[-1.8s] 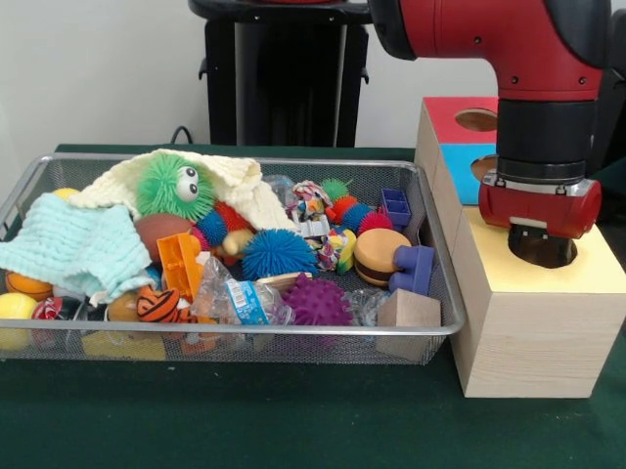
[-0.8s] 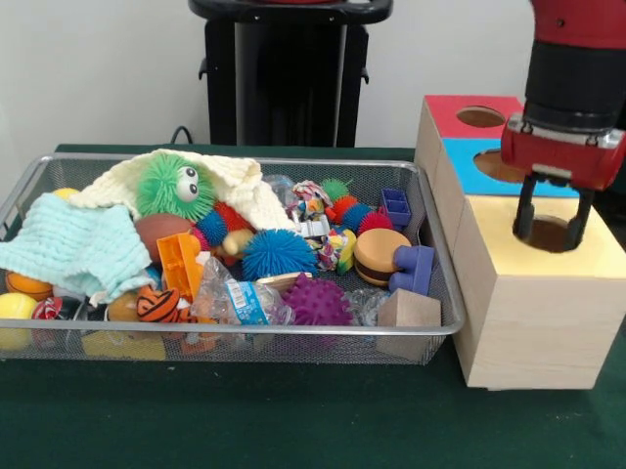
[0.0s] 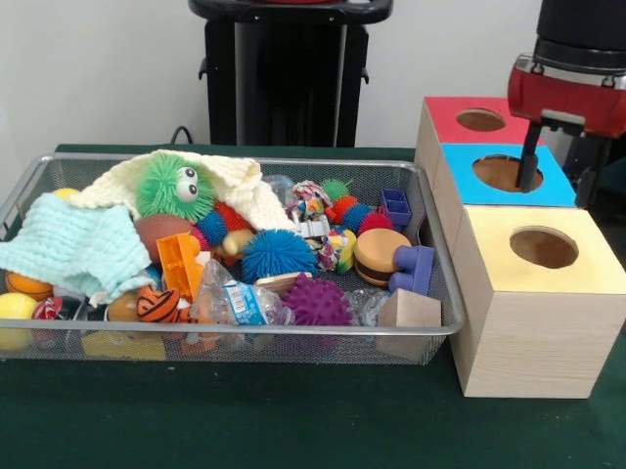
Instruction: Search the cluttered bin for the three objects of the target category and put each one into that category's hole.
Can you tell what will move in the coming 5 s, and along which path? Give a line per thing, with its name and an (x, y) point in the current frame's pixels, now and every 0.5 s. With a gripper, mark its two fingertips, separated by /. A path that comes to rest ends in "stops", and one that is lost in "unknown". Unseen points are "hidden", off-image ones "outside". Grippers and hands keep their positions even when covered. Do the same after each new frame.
gripper: (563, 202)/(520, 191) (531, 207)/(488, 194) (442, 165)/(400, 152) (362, 116)/(322, 100) (293, 153)/(257, 138) (254, 198)/(223, 184) (274, 196)/(246, 183) (306, 194)/(278, 182) (315, 191)/(288, 180) (312, 182)/(287, 171) (309, 189)/(286, 177)

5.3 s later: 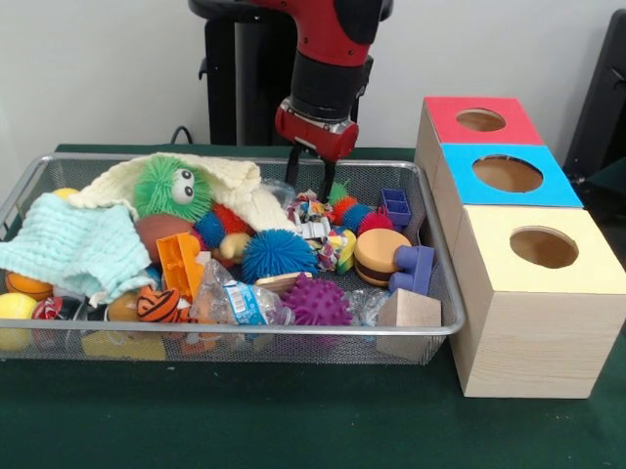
crumpled multicolored paper: (309, 209) (309, 213) (309, 215) (310, 215) (314, 206) (341, 170) (351, 145) (340, 146) (368, 154) (425, 172) (488, 201)
gripper: (312, 197)/(289, 185) (315, 208)/(292, 196) (315, 207)/(298, 199) (317, 204)/(317, 204) (316, 195)/(316, 195) (349, 130)/(349, 130) (348, 110)/(348, 110) (336, 108)/(336, 108) (361, 104)/(361, 104) (425, 123)/(425, 123) (487, 153)/(487, 153)

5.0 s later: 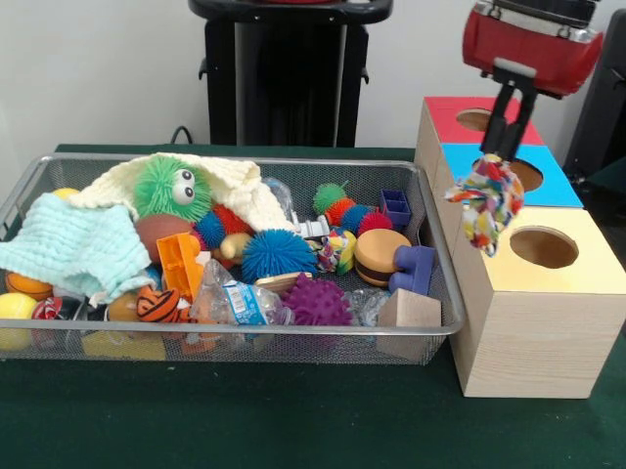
crumpled multicolored paper: (488, 201) (523, 220) (535, 224) (533, 216) (527, 209) (529, 211) (533, 215) (535, 217) (537, 219) stops
gripper: (490, 154)/(490, 154) (523, 173)/(523, 173) (522, 185)/(522, 185) (515, 188)/(515, 188) (515, 204)/(515, 204) (517, 203)/(517, 203) stops

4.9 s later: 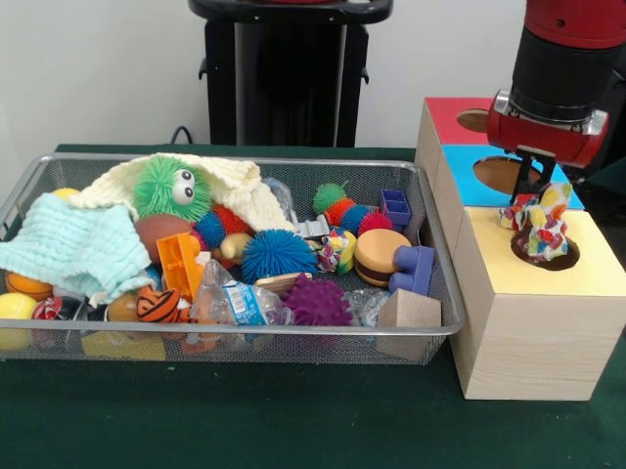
crumpled multicolored paper: (540, 222) (546, 222) (547, 222) (547, 222) (546, 222) (547, 245) (549, 254) (558, 254) (573, 263) (578, 252) (565, 239)
gripper: (518, 208)/(518, 208) (518, 210)/(518, 210) (519, 210)/(519, 210) (519, 210)/(519, 210) (518, 210)/(518, 210) (520, 234)/(520, 234) (521, 255)/(521, 255) (519, 234)/(519, 234) (533, 247)/(533, 247) (531, 256)/(531, 256) (523, 232)/(523, 232)

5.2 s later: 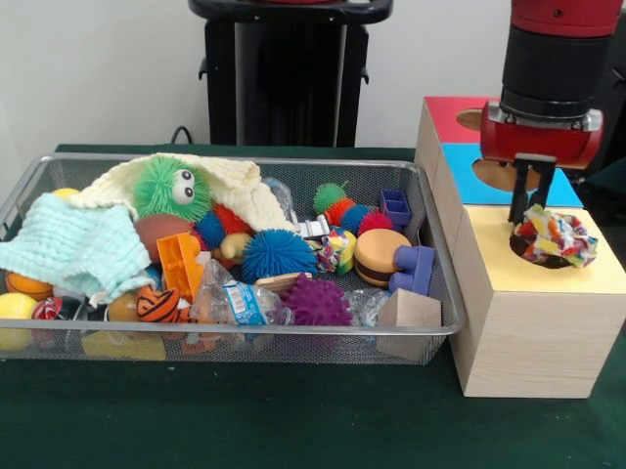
crumpled multicolored paper: (556, 236) (546, 233) (546, 233) (543, 229) (531, 218) (510, 207) (490, 207) (475, 200) (482, 172) (514, 135) (518, 144)
gripper: (517, 223)/(517, 223) (506, 223)/(506, 223) (506, 223)/(506, 223) (505, 220)/(505, 220) (489, 207)/(489, 207) (461, 209)/(461, 209) (439, 213)/(439, 213) (423, 207)/(423, 207) (468, 138)/(468, 138) (530, 80)/(530, 80) (515, 100)/(515, 100)

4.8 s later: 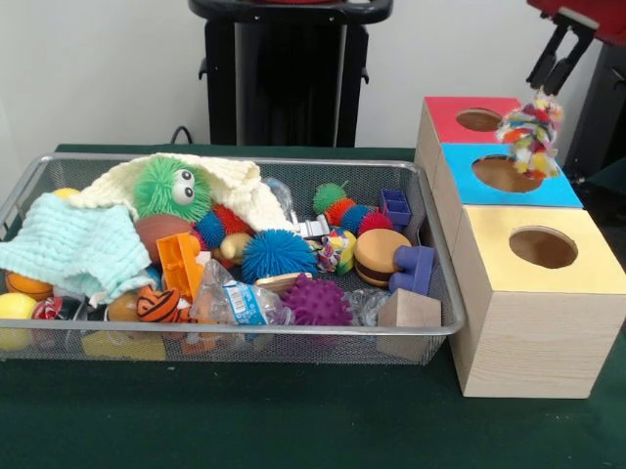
crumpled multicolored paper: (532, 136) (496, 155) (515, 166) (584, 184) (604, 218) (586, 244) (575, 234) (603, 195) (615, 159) (590, 157) (575, 164)
gripper: (531, 90)/(531, 90) (492, 104)/(492, 104) (520, 111)/(520, 111) (586, 129)/(586, 129) (602, 163)/(602, 163) (571, 207)/(571, 207) (545, 196)/(545, 196) (588, 148)/(588, 148) (611, 104)/(611, 104) (607, 103)/(607, 103) (566, 117)/(566, 117)

